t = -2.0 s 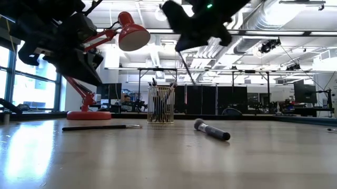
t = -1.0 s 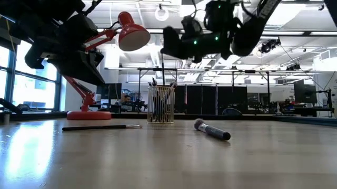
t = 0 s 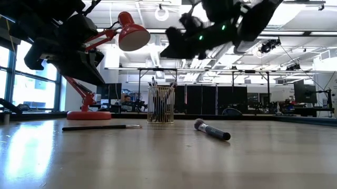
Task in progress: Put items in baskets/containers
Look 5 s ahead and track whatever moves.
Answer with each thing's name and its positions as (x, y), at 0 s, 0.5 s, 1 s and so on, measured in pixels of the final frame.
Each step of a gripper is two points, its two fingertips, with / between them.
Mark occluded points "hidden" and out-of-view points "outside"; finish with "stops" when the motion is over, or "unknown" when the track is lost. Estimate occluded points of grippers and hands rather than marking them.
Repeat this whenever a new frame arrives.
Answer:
robot's right gripper: (160, 55)/(165, 57) (199, 50)/(203, 54) (282, 91)/(282, 91) outside outside outside outside outside outside outside outside

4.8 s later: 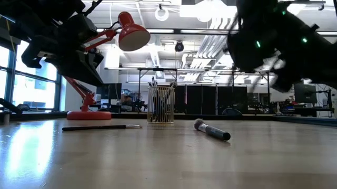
thin black brush with silver ferrule: hidden hidden hidden hidden hidden (329, 130) (319, 129) (310, 128) stops
robot's right gripper: outside outside outside outside outside (327, 98)/(327, 98) (336, 136)/outside (304, 116)/(324, 113) (303, 105)/(321, 101) (312, 103)/(328, 98) outside

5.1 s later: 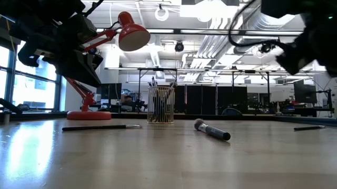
thin black brush with silver ferrule: (310, 128) (310, 128) (310, 128) (310, 128) (310, 128) (310, 128) (311, 128) (292, 125) (272, 124) (260, 126) (248, 128)
robot's left gripper: (100, 85)/(100, 85) (99, 84)/(99, 84) (104, 79)/(104, 79) (111, 73)/(111, 73) stops
robot's right gripper: outside (334, 67)/(334, 67) (278, 56)/(278, 56) (278, 99)/(280, 100) (305, 113)/(318, 116) (313, 118)/(325, 120) (311, 132)/(323, 134) (288, 128)/(288, 128) (259, 134)/(259, 134) (245, 125)/(245, 125) (239, 110)/(239, 110)

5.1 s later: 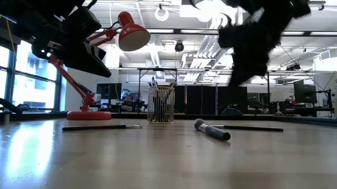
thin black brush with silver ferrule: (245, 128) (245, 128) (245, 128) (245, 128) (245, 128) (243, 127) (208, 95) (169, 73) (159, 77) (160, 91) (161, 99)
robot's right gripper: (230, 96)/(230, 96) (178, 46)/(178, 46) (202, 96)/(203, 95) (208, 121)/(210, 120) (213, 131)/(214, 130) (205, 125)/(205, 125) (191, 92)/(191, 92) (150, 39)/(150, 39) (151, 52)/(151, 52) (154, 72)/(154, 72) (157, 78)/(161, 78)

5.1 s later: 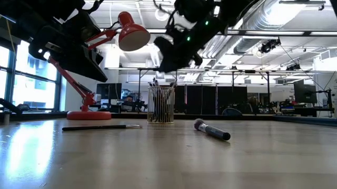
long black brush with tan bristles: (102, 128) (102, 128) (102, 128) (102, 128) (102, 128) (102, 128) (102, 127) (103, 125) (120, 107) (146, 76) (160, 65)
robot's left gripper: (106, 79)/(106, 79) (107, 78)/(107, 78) (119, 68)/(118, 67) (138, 78)/(138, 75) (146, 95)/(149, 94) (141, 119)/(145, 119) (138, 131)/(141, 132) (138, 132)/(138, 132) (153, 109)/(153, 109) (163, 48)/(163, 48) (172, 42)/(172, 42)
robot's right gripper: (158, 72)/(163, 73) (200, 58)/(201, 58) (243, 93)/(243, 93) (247, 122)/(247, 122) (249, 128)/(249, 128) (247, 125)/(247, 125) (246, 124)/(246, 124) (246, 124)/(245, 124) (246, 124)/(246, 124) (245, 123)/(245, 123) (243, 121)/(242, 121)

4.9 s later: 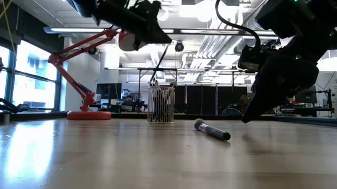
long black brush with tan bristles: (160, 62) (163, 78) (164, 94) (163, 100) stops
robot's left gripper: (171, 39)/(171, 39) (174, 60)/(174, 60) (174, 74)/(174, 74) (171, 79)/(173, 78) (176, 59)/(180, 55) (161, 72)/(161, 72) (123, 71)/(123, 71) (104, 71)/(104, 71) (99, 65)/(99, 65) stops
robot's right gripper: (243, 121)/(243, 121) (242, 121)/(242, 121) (243, 121)/(243, 121) (243, 121)/(243, 121) (243, 121)/(243, 121) (242, 121)/(242, 121) (235, 114)/(235, 115) (218, 97)/(218, 97) (170, 40)/(170, 40) (192, 98)/(195, 98) (195, 110)/(205, 110)

